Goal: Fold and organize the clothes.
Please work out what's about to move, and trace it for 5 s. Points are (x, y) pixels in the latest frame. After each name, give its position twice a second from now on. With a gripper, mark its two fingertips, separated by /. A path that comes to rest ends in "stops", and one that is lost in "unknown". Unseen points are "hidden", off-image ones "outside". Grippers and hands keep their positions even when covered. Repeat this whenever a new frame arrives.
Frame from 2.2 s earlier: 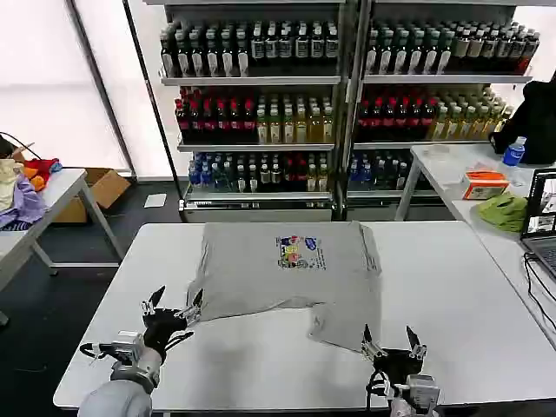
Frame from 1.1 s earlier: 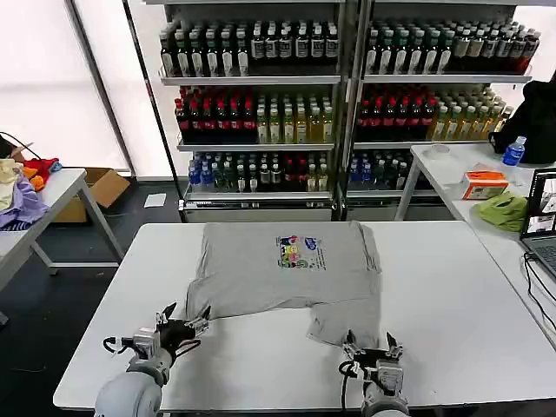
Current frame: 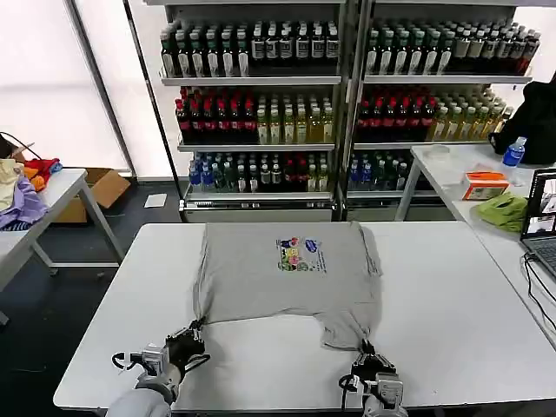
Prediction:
gray printed shirt: (292, 275) (289, 270) (289, 262) (289, 257) (289, 254) stops
robot's left gripper: (206, 319)/(206, 319) (202, 294)/(202, 294) (213, 270)/(213, 270) (218, 252)/(218, 252) (220, 241)/(220, 241) (216, 236)/(221, 236) (194, 238)/(219, 237) (192, 240)/(218, 239) (191, 254)/(218, 254) (192, 262)/(219, 262) (191, 266)/(217, 266)
robot's right gripper: (366, 335)/(366, 335) (381, 297)/(381, 297) (378, 261)/(378, 261) (362, 236)/(362, 236) (352, 228)/(352, 228) (339, 223)/(349, 222) (327, 216)/(353, 217) (337, 220)/(363, 222) (357, 237)/(385, 240) (368, 253)/(396, 256) (365, 259)/(392, 261)

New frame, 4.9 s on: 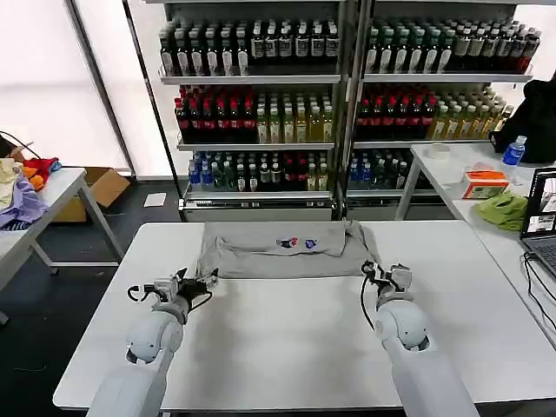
gray printed shirt: (288, 250) (288, 250) (290, 250) (292, 252) (292, 259) (293, 276) (297, 307) (297, 322) (298, 328) stops
robot's left gripper: (191, 267)/(218, 267) (205, 265)/(206, 265) (207, 273)/(208, 273) (210, 275)/(210, 275) (204, 281)/(204, 281) (189, 304)/(189, 304) (185, 347)/(186, 347) (187, 368)/(187, 368) (176, 368)/(211, 372) (168, 330)/(204, 333) (163, 275)/(197, 281)
robot's right gripper: (366, 259)/(393, 261) (365, 263)/(385, 265) (375, 273)/(375, 273) (376, 275)/(376, 275) (383, 272)/(383, 272) (399, 305)/(399, 305) (413, 340)/(413, 340) (395, 354)/(433, 358) (395, 364)/(433, 368) (418, 315)/(457, 322) (407, 251)/(442, 254)

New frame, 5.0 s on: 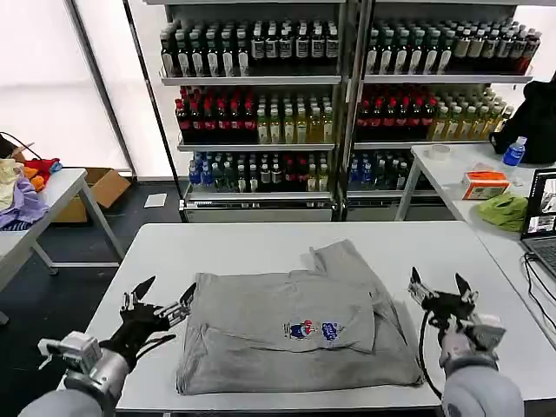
robot's left gripper: (163, 275)/(197, 281) (181, 263)/(209, 268) (192, 262)/(217, 266) (194, 264)/(219, 268) (193, 271)/(218, 275) (195, 276)/(219, 280) (210, 280)/(210, 280) (211, 285)/(212, 285) (210, 273)/(210, 273) (204, 267)/(204, 267) (202, 276)/(202, 276)
robot's right gripper: (407, 251)/(442, 254) (365, 232)/(394, 229) (350, 232)/(376, 227) (343, 233)/(368, 229) (334, 241)/(358, 238) (332, 248)/(355, 245) (345, 251)/(345, 251) (343, 256)/(343, 256) (345, 242)/(345, 242) (353, 231)/(353, 231) (364, 256)/(364, 256)

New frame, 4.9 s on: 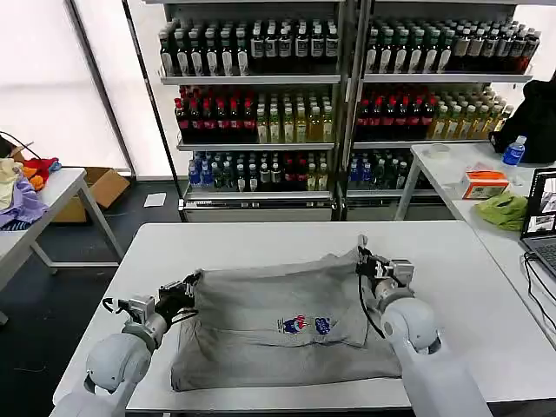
gray printed shirt: (293, 324) (293, 335) (293, 342) (293, 346) (293, 347) (293, 347) (295, 347) (295, 347) (275, 343) (191, 329) (185, 328)
robot's left gripper: (201, 274)/(201, 274) (204, 292)/(204, 292) (206, 314)/(206, 314) (210, 328)/(210, 328) (195, 317)/(219, 325) (184, 315)/(213, 323) (184, 322)/(214, 326) (198, 335)/(199, 335) (188, 327)/(188, 327) (93, 287)/(93, 287) (102, 281)/(102, 281)
robot's right gripper: (361, 250)/(361, 250) (376, 279)/(376, 279) (380, 301)/(380, 301) (383, 314)/(383, 314) (372, 315)/(402, 315) (372, 325)/(405, 324) (384, 302)/(418, 303) (384, 287)/(419, 288) (382, 272)/(417, 273) (374, 265)/(409, 266) (379, 268)/(413, 270)

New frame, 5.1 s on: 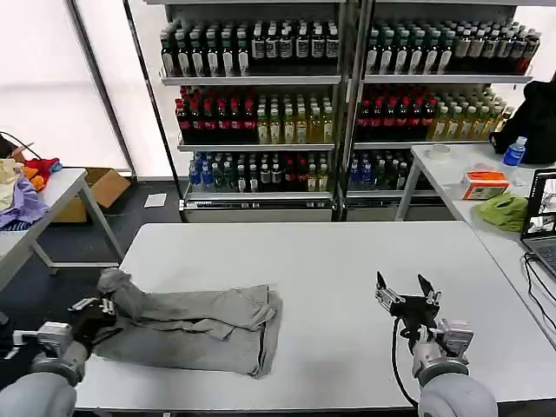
gray printed shirt: (188, 328) (208, 330) (217, 331) (218, 331) (218, 331) (218, 331) (218, 331) (218, 331) (218, 331) (219, 331) (203, 330)
robot's left gripper: (118, 285)/(118, 285) (191, 294)/(191, 294) (229, 299)/(229, 299) (242, 300)/(242, 300) (240, 302)/(268, 307) (249, 289)/(276, 287) (182, 290)/(212, 288) (165, 303)/(195, 302) (168, 314)/(190, 313) (182, 321)/(182, 321) (172, 321)/(172, 321)
robot's right gripper: (380, 269)/(415, 271) (389, 276)/(426, 278) (389, 282)/(426, 285) (384, 285)/(421, 287) (379, 286)/(416, 288) (375, 284)/(410, 285) (363, 283)/(398, 282) (365, 284)/(400, 283) (366, 286)/(402, 285) (367, 283)/(403, 282) (371, 278)/(407, 277)

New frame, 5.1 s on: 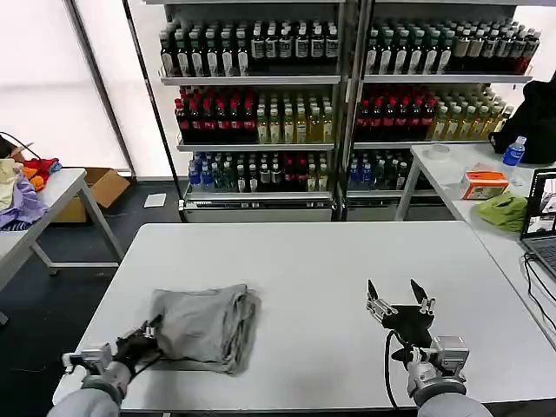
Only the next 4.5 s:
gray printed shirt: (199, 329) (151, 316) (120, 305) (178, 305) (209, 308) (228, 315) (231, 316) (231, 316) (231, 316) (257, 311)
robot's left gripper: (161, 316)/(162, 316) (67, 278)/(67, 278) (112, 280)/(112, 280) (205, 281)/(206, 281) (232, 286)/(261, 289) (226, 279)/(254, 279) (165, 279)/(197, 277) (142, 287)/(176, 283) stops
robot's right gripper: (370, 277)/(406, 276) (365, 276)/(401, 275) (371, 279)/(407, 279) (376, 290)/(412, 290) (370, 292)/(405, 292) (342, 293)/(373, 294) (283, 287)/(310, 290) (275, 296)/(276, 296) (275, 306)/(275, 306) (296, 299)/(296, 299)

